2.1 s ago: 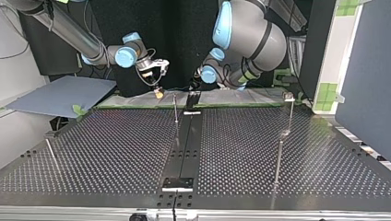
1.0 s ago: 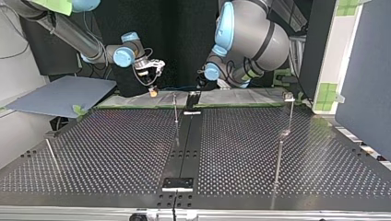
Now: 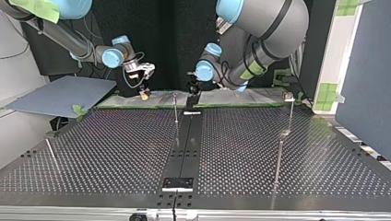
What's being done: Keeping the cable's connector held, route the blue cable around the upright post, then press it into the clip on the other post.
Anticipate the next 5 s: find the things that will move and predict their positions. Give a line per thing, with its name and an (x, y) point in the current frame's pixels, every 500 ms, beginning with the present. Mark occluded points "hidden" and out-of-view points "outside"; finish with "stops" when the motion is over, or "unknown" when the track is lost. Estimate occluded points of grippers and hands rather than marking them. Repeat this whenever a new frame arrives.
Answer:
robot's left gripper: (188, 95) (185, 94) (183, 90) (180, 92) (179, 95) (181, 92) (180, 94) (182, 92) (182, 93) (180, 97) (180, 102)

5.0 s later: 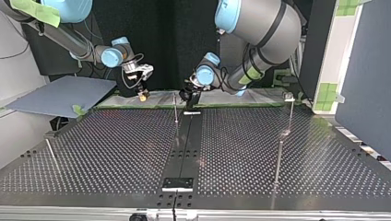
robot's left gripper: (180, 102) (180, 103) (182, 107) (187, 109) (193, 102) (179, 85) (181, 76) (183, 82) (178, 88) (179, 90) (180, 91)

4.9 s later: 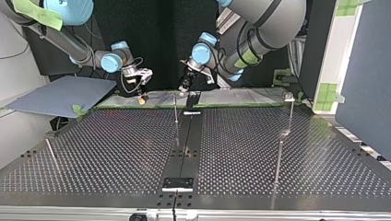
robot's left gripper: (180, 91) (183, 89) (186, 84) (181, 94) (182, 92) (183, 90) (183, 90) (186, 87) (193, 86) (203, 83) (207, 75)

